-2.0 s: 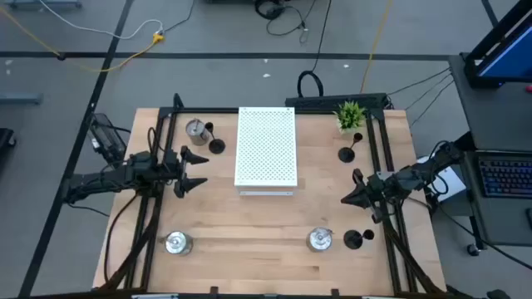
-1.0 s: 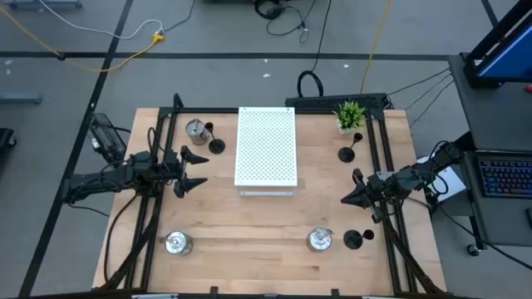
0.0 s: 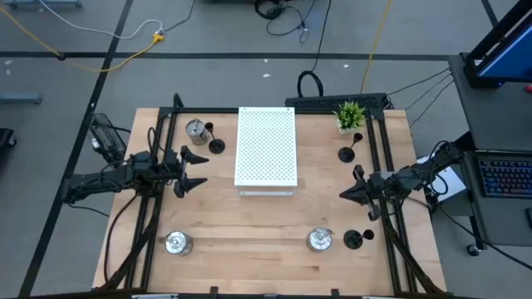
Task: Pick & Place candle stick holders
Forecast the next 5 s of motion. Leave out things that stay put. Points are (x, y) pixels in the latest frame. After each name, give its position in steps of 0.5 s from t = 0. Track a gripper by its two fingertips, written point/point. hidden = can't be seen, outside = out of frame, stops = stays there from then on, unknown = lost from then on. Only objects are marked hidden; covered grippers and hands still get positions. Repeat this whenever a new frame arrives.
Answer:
robot's left gripper: (210, 161)/(208, 180) (210, 161)/(208, 180) (209, 159)/(205, 177) (201, 147)/(197, 162) (206, 135)/(217, 150) (206, 135)/(218, 150) (202, 135)/(216, 148) (201, 134)/(216, 146) (200, 135)/(216, 147) (200, 133)/(217, 145) (205, 131)/(221, 143)

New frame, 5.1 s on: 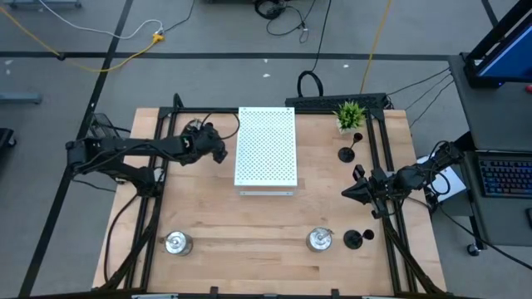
robot's left gripper: (206, 132)/(221, 143) (206, 132)/(218, 140) (209, 134)/(214, 137) (215, 139)/(215, 139) (215, 139)/(215, 139) (211, 139)/(212, 139) (211, 137)/(218, 141) (212, 133)/(221, 139) (208, 146)/(217, 152) (205, 135)/(215, 141) (210, 134)/(220, 140)

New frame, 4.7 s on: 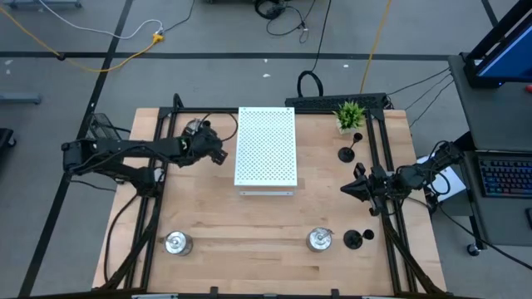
black candlestick holder: (213, 138) (213, 138) (213, 138) (213, 138) (213, 137) (213, 131) (214, 119) (220, 120) (233, 141) (245, 162) (247, 163)
robot's left gripper: (210, 136)/(220, 142) (208, 132)/(218, 138) (212, 132)/(222, 138) (213, 134)/(218, 137) (217, 136)/(217, 137) (213, 127)/(214, 127) (208, 107)/(209, 107) (225, 116)/(225, 117) (248, 142)/(249, 142) (247, 159)/(247, 160) (250, 158)/(250, 158)

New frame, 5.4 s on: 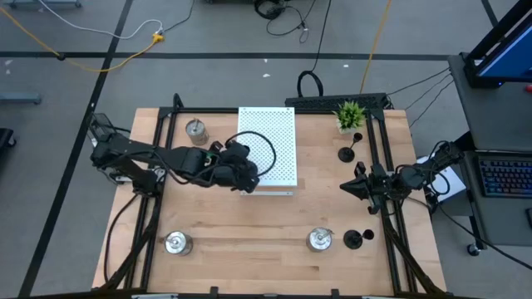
robot's left gripper: (250, 160)/(250, 160) (253, 160)/(253, 160) (252, 160)/(253, 162) (252, 160)/(254, 162) (247, 159)/(252, 164) (245, 157)/(253, 165) (241, 159)/(252, 171) (220, 169)/(230, 182) (204, 160)/(215, 172) (195, 165)/(205, 174) (192, 160)/(201, 170)
robot's right gripper: (340, 187)/(340, 187) (340, 187)/(340, 187) (340, 187)/(340, 187) (340, 187)/(340, 187) (340, 187)/(340, 187) (340, 187)/(340, 187) (340, 187)/(340, 187) (341, 186)/(341, 186) (345, 182)/(345, 182) (351, 167)/(351, 167) (359, 147)/(359, 147)

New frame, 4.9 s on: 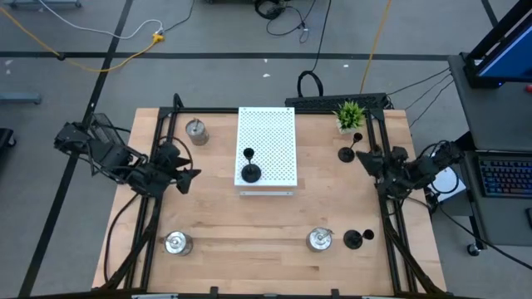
robot's right gripper: (357, 152)/(357, 152) (349, 146)/(349, 146) (337, 167)/(339, 165) (351, 167)/(355, 166) (355, 160)/(361, 159) (352, 154)/(362, 155) (346, 150)/(356, 152) (345, 145)/(355, 148) (346, 143)/(356, 146) (349, 143)/(356, 144) (352, 143)/(353, 144)

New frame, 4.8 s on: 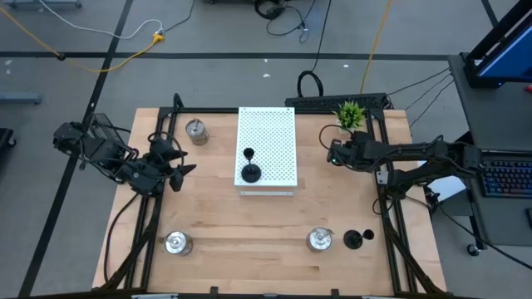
black candlestick holder: (350, 149) (350, 149) (343, 147) (328, 138) (313, 128) (293, 118) (276, 115) (268, 115) (266, 115) (263, 115) (260, 116)
robot's left gripper: (189, 154)/(197, 165) (189, 154)/(197, 165) (191, 154)/(198, 166) (195, 152)/(202, 164) (202, 141)/(209, 154) (200, 122)/(207, 136) (217, 106)/(225, 123) (245, 96)/(251, 114) (263, 101)/(266, 117) stops
robot's right gripper: (352, 143)/(353, 144) (351, 144)/(351, 144) (343, 144)/(343, 144) (327, 133)/(328, 133) (323, 116)/(323, 116) (290, 112)/(290, 111) (279, 103)/(279, 102) (270, 105)/(270, 104) (270, 105)/(270, 105) (263, 108)/(263, 107) (262, 108)/(262, 108)

